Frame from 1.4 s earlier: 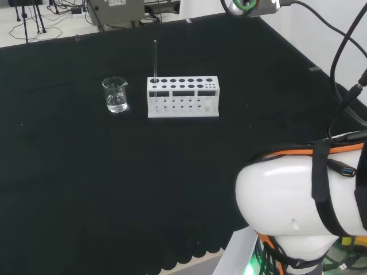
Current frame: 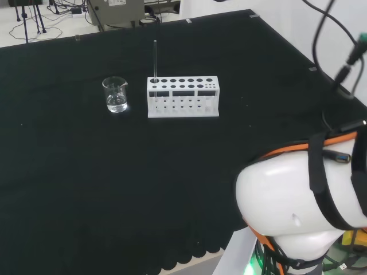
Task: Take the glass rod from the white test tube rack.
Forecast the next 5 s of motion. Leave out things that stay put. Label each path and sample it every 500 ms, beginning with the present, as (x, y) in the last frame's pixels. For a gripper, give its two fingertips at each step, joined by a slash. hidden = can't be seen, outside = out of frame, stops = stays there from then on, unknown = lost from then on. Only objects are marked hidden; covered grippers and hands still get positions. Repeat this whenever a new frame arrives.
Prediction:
robot gripper with white fingertips: outside outside (135, 3)/(142, 0) (137, 8)/(146, 5) (140, 17)/(150, 15) (143, 26)/(151, 24) (145, 35)/(153, 33) (147, 42)/(154, 40) (147, 48)/(155, 46) (148, 53)/(156, 51) (151, 53)/(157, 52)

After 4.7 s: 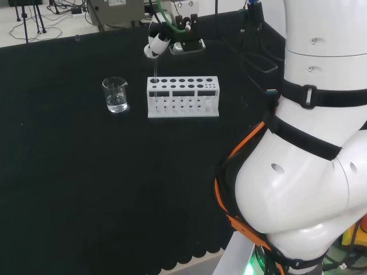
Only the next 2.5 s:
clear glass rod: (156, 73) (156, 73) (156, 73) (156, 72) (153, 57) (151, 44)
robot gripper with white fingertips: (149, 53)/(156, 52) (152, 53)/(158, 52) (151, 52)/(158, 50) (150, 49)/(158, 48) (147, 32)/(154, 32) (145, 18)/(152, 18)

